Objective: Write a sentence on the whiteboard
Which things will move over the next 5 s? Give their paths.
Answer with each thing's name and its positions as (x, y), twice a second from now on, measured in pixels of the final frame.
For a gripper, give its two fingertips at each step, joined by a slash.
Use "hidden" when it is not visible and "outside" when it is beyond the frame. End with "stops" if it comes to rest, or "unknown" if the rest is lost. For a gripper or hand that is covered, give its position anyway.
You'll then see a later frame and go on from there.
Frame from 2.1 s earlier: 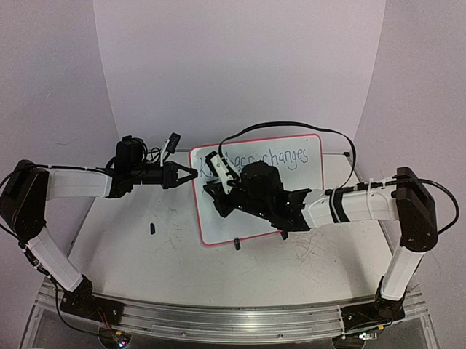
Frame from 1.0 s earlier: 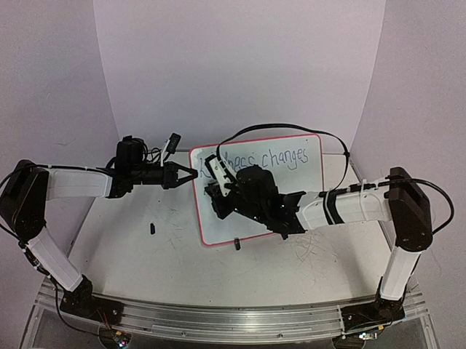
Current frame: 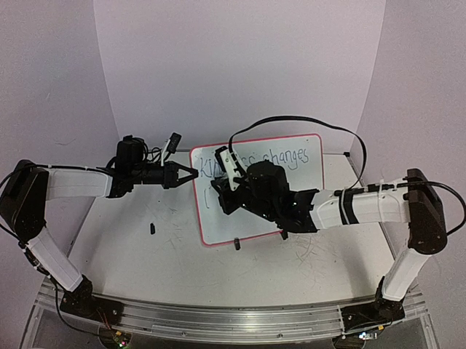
white marker pen: (222, 177) (220, 179) (221, 179) (223, 180) (223, 182) (223, 185) (225, 193) (229, 183) (228, 180) (227, 181) (227, 185)
right gripper: (212, 181)/(211, 184) (210, 182)/(209, 185) (210, 182)/(210, 185) (213, 183)/(212, 186) (213, 186)/(212, 189) (213, 189)/(212, 192) (215, 197)/(214, 200) (218, 187)/(217, 190) (217, 183)/(216, 186) (216, 184)/(216, 187) (216, 189)/(216, 192)

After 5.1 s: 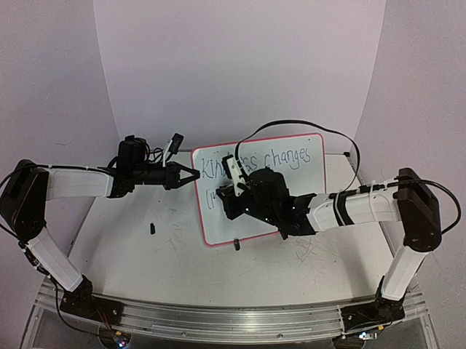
white marker pen: (227, 185) (229, 193) (229, 184) (231, 179) (236, 176) (233, 184) (234, 185) (236, 184) stops
right gripper: (216, 190)/(216, 193) (218, 198)/(218, 201) (218, 188)/(217, 190) (221, 182)/(220, 185) (225, 179)/(225, 182) (222, 187)/(222, 190) (223, 189)/(223, 192) (225, 187)/(224, 190) (226, 183)/(225, 186) stops

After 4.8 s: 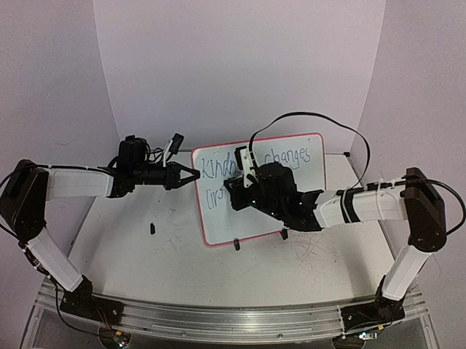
white marker pen: (235, 178) (235, 184) (236, 188) (237, 190) (250, 180) (244, 185) (241, 188) (242, 187) (242, 182) stops
right gripper: (224, 181)/(224, 184) (225, 187)/(224, 190) (226, 192)/(225, 195) (227, 194)/(226, 197) (239, 183)/(238, 185) (232, 190)/(231, 193) (229, 194)/(228, 196) (230, 191)/(230, 194) (231, 187)/(230, 189) (232, 182)/(232, 185) (231, 182)/(231, 185)

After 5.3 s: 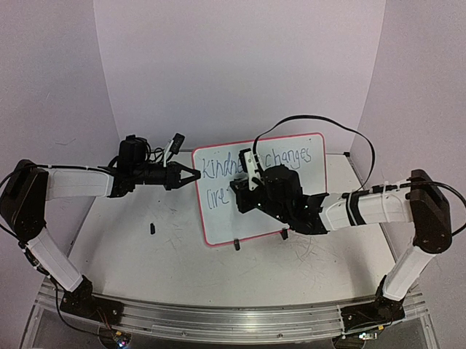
white marker pen: (241, 179) (243, 183) (246, 187) (244, 191) (246, 190) (251, 186) (251, 190) (269, 184) (287, 178) (295, 176) (296, 177)
left gripper: (200, 172)/(200, 176) (200, 172)/(200, 176) (200, 172)/(200, 176) (200, 172)/(200, 176) (200, 172)/(200, 176) (200, 172)/(200, 176) (200, 172)/(200, 176) (188, 171)/(188, 174) (175, 169)/(175, 172) (162, 189)/(165, 192) (148, 225)/(156, 225)
right gripper: (230, 182)/(230, 185) (233, 187)/(233, 189) (235, 190)/(235, 193) (234, 194)/(233, 197) (235, 194)/(234, 197) (240, 189)/(239, 193) (240, 193)/(239, 196) (257, 187)/(256, 190) (274, 180)/(273, 184) (282, 178)/(281, 182) (283, 180)/(283, 183)

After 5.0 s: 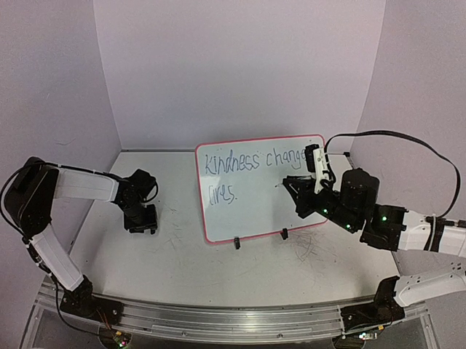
white marker pen: (296, 177) (292, 177) (273, 179) (250, 193) (252, 205) (252, 208) (245, 213) (235, 212) (250, 222) (293, 247) (311, 254)
dark blue marker cap: (152, 228) (152, 228) hidden (224, 236) (228, 232) (228, 231) (227, 232) hidden hidden (288, 260) (298, 265)
left gripper: (147, 228)/(156, 228) (151, 227)/(155, 227) (182, 232)/(186, 234) (223, 236)/(225, 239) (226, 232)/(228, 235) (226, 231)/(229, 234) (226, 231)/(228, 235) (219, 232)/(222, 236) (214, 235)/(217, 239) (213, 240)/(216, 243) (197, 171)/(207, 171)
right gripper: (283, 180)/(283, 183) (279, 180)/(279, 183) (262, 181)/(261, 185) (239, 197)/(239, 202) (242, 208)/(241, 214) (241, 212)/(241, 217) (234, 217)/(233, 222) (226, 216)/(225, 221) (239, 201)/(239, 206) (275, 174)/(274, 177) (327, 129)/(331, 147)

